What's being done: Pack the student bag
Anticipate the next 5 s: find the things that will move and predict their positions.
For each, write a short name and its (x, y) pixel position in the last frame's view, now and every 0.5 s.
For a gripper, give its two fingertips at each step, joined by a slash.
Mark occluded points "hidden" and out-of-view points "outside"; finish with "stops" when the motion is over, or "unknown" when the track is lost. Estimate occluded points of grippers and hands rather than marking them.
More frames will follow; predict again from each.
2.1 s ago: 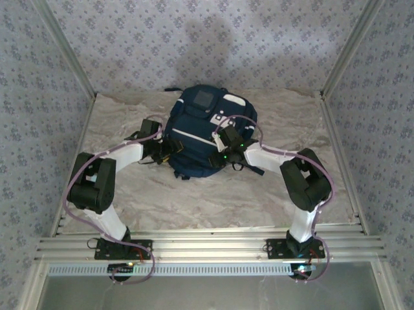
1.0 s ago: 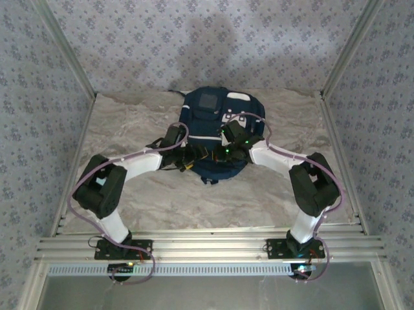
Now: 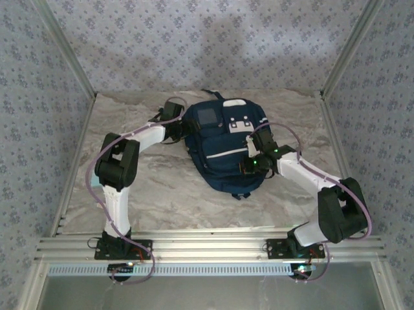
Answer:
navy blue backpack: (228, 144) (224, 141) (220, 138) (212, 128) (209, 125) (212, 125) (230, 133) (226, 134) (228, 133) stops
left gripper: (199, 127)/(195, 129) (192, 130)/(189, 133) (185, 133)/(182, 136) (188, 145)/(186, 148) (207, 144)/(205, 147) (219, 129)/(217, 132) (223, 126)/(220, 129) (216, 128)/(214, 131) (216, 138)/(214, 142) (216, 149)/(214, 152) (216, 158)/(215, 161)
right gripper: (240, 167)/(241, 170) (229, 165)/(230, 168) (219, 163)/(220, 167) (234, 148)/(235, 151) (234, 146)/(235, 149) (233, 149)/(234, 152) (219, 162)/(220, 165) (210, 160)/(212, 163) (218, 156)/(224, 162) (225, 152)/(236, 161) (232, 149)/(247, 161)

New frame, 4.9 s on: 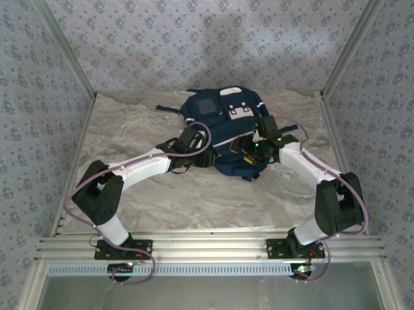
navy blue backpack: (230, 130) (230, 130) (230, 130) (231, 130) (233, 130) (234, 130) (234, 130) (233, 130) (240, 133) stops
left gripper: (215, 158)/(214, 161) (221, 158)/(219, 161) (225, 157)/(224, 160) (229, 154)/(228, 157) (233, 151)/(232, 154) (235, 148)/(235, 150) (237, 148)/(237, 150) (237, 149)/(237, 151) (219, 142)/(219, 146) (218, 142)/(217, 145) (231, 156)/(230, 159)
right gripper: (231, 149)/(246, 160) (237, 153)/(252, 164) (242, 155)/(257, 167) (245, 154)/(259, 166) (248, 152)/(262, 166) (249, 149)/(263, 165) (251, 143)/(261, 157) (247, 149)/(252, 156) (253, 150)/(257, 155) stops

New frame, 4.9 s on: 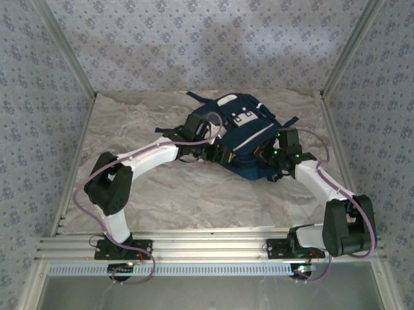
left gripper: (232, 156)/(230, 159) (231, 157)/(229, 160) (230, 157)/(228, 161) (228, 152)/(226, 156) (211, 151)/(210, 154) (227, 148)/(226, 151) (235, 138)/(234, 141) (237, 148)/(235, 151) (237, 154)/(235, 157) (221, 149)/(220, 152) (175, 130)/(174, 134)
right gripper: (255, 152)/(259, 156) (255, 152)/(259, 156) (254, 152)/(259, 156) (254, 150)/(258, 154) (263, 153)/(267, 156) (263, 153)/(267, 156) (261, 153)/(265, 156) (260, 154)/(265, 157) (259, 154)/(263, 158) (255, 146)/(268, 156) (255, 129)/(268, 138)

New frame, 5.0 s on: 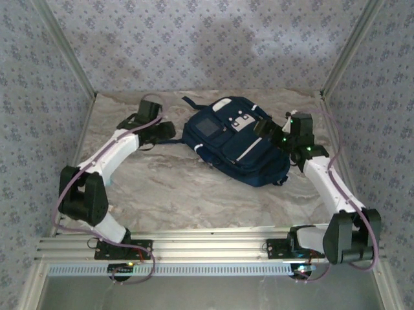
light blue sticky note pad: (102, 178) (102, 178) (102, 178) (104, 178) (148, 163) (176, 160) (174, 159) (173, 159) (175, 162) (180, 161) (181, 160)
left gripper: (175, 130)/(174, 134) (128, 151)/(123, 157) (107, 162)/(100, 173) (109, 163)/(100, 175) (153, 153)/(140, 165) (182, 150)/(166, 166) (175, 147)/(162, 157) (178, 148)/(164, 156) (178, 153)/(165, 161) (182, 150)/(172, 157) (183, 148)/(174, 156)
right gripper: (255, 129)/(268, 138) (238, 130)/(245, 135) (232, 132)/(236, 137) (224, 133)/(228, 139) (211, 138)/(214, 144) (193, 146)/(197, 152) (181, 155)/(184, 160) (177, 157)/(182, 163) (179, 156)/(183, 162) (181, 155)/(184, 160) (183, 153)/(185, 158)

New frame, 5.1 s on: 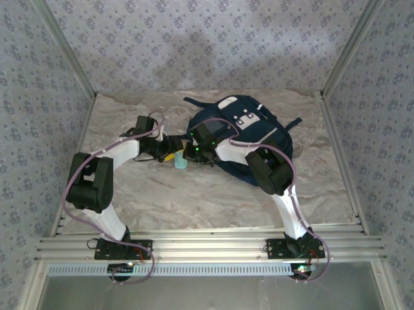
navy blue backpack: (241, 139) (241, 139) (244, 138) (247, 137) stops
light blue sticky note pad: (180, 160) (179, 159) (178, 157) (177, 155) (177, 153) (178, 152) (178, 151) (180, 147) (187, 136) stops
left gripper: (183, 148)/(174, 156) (180, 162)/(175, 169) (178, 157)/(175, 162) (177, 152)/(174, 156) (175, 149)/(172, 153) (173, 150)/(169, 155) (174, 147)/(167, 154) (176, 141)/(165, 150) (176, 133)/(167, 141) (182, 132)/(177, 139) (185, 132)/(181, 137)
right gripper: (183, 153)/(186, 158) (183, 153)/(186, 158) (184, 148)/(186, 153) (184, 143)/(187, 148) (183, 142)/(188, 147) (181, 148)/(188, 154) (182, 149)/(187, 154) (187, 145)/(189, 149) (195, 135)/(197, 138) (195, 135)/(198, 138) (196, 133)/(201, 139)

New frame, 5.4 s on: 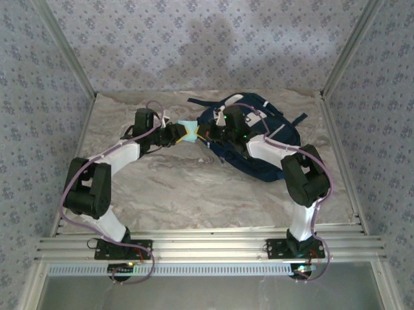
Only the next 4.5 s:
navy blue backpack: (249, 136) (249, 136) (249, 136) (248, 137) (246, 137) (225, 140) (191, 143) (183, 139) (185, 138) (193, 136)
light blue sticky note pad: (188, 131) (188, 132) (188, 132) (188, 132) (188, 132) (186, 132) (183, 130) (198, 149) (213, 154) (205, 149)
left gripper: (187, 132)/(184, 136) (187, 132)/(185, 136) (188, 132)/(186, 136) (188, 132)/(186, 136) (188, 132)/(186, 136) (186, 132)/(185, 135) (183, 132)/(182, 135) (198, 150)/(197, 153) (214, 155)/(212, 158) (206, 151)/(204, 154)
right gripper: (197, 131)/(204, 139) (231, 132)/(239, 141) (265, 134)/(274, 143) (277, 131)/(285, 139) (275, 126)/(280, 131) (252, 128)/(256, 132) (216, 134)/(220, 138) (208, 122)/(212, 128) (210, 120)/(214, 125) (216, 126)/(220, 131)

